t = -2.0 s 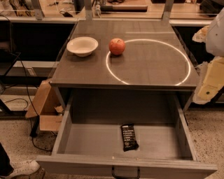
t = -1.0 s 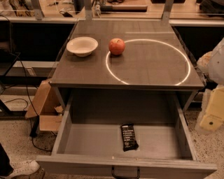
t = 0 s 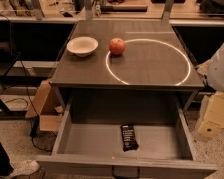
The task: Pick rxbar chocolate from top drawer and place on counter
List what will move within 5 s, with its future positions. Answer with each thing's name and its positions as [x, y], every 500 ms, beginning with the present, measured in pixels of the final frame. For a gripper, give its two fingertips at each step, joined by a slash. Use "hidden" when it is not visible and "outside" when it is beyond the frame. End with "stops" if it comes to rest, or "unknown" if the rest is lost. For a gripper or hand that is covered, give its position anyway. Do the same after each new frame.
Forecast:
robot gripper with yellow fingers: [199, 138]/[198, 71] [198, 150]/[200, 82] [197, 161]/[203, 93] [182, 157]/[194, 95] [165, 149]/[184, 99] [159, 147]/[180, 100] [153, 145]/[177, 102] [150, 147]/[175, 104] [141, 151]/[167, 110] [132, 153]/[160, 114] [126, 151]/[153, 116]

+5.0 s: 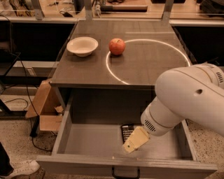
robot gripper with yellow fingers: [126, 151]/[153, 116] [122, 151]/[151, 118] [115, 149]/[146, 120] [110, 147]/[144, 121] [107, 148]/[142, 124] [104, 147]/[142, 125] [101, 138]/[146, 123] [106, 136]/[149, 124] [110, 133]/[152, 125] [111, 135]/[153, 127] [113, 136]/[154, 130]

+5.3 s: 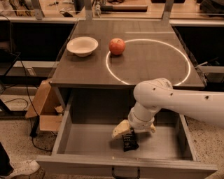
black rxbar chocolate bar: [129, 137] [129, 137] [129, 137] [130, 137] [134, 136] [136, 134] [134, 133] [133, 130] [133, 126] [133, 123] [136, 124]
robot gripper with yellow fingers: [113, 137]/[154, 131] [113, 140]/[153, 134] [116, 142]/[153, 135] [121, 142]/[153, 136] [127, 142]/[153, 136] [132, 141]/[150, 136] [131, 140]/[146, 136] [130, 137]/[145, 134] [131, 132]/[146, 128] [132, 129]/[146, 125] [134, 130]/[149, 126]

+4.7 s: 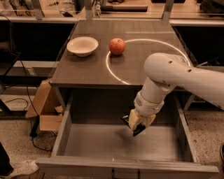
black rxbar chocolate bar: [133, 123] [137, 124] [139, 124] [143, 122] [152, 117] [155, 116] [157, 108] [164, 100] [168, 93] [155, 84] [145, 78]
robot gripper with yellow fingers: [132, 130]/[146, 125] [135, 130]/[150, 126] [138, 130]/[153, 126] [142, 129]/[157, 125] [151, 124]/[166, 120] [154, 123]/[169, 119] [156, 115]/[172, 112] [163, 108]/[179, 104] [167, 102]/[183, 99] [154, 92]/[170, 89] [145, 84]/[160, 81]

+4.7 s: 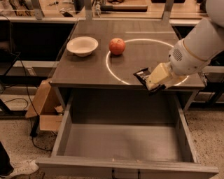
black rxbar chocolate bar: [149, 81] [143, 76] [135, 71] [127, 68] [125, 69] [126, 69] [126, 70] [126, 71] [125, 71] stops
robot gripper with yellow fingers: [149, 88]/[164, 85] [142, 83]/[158, 79] [135, 77]/[150, 74] [127, 73]/[142, 71] [125, 74]/[140, 71] [125, 74]/[140, 72] [125, 75]/[140, 73] [125, 76]/[140, 74] [124, 76]/[139, 74] [122, 76]/[138, 74] [119, 74]/[143, 74]

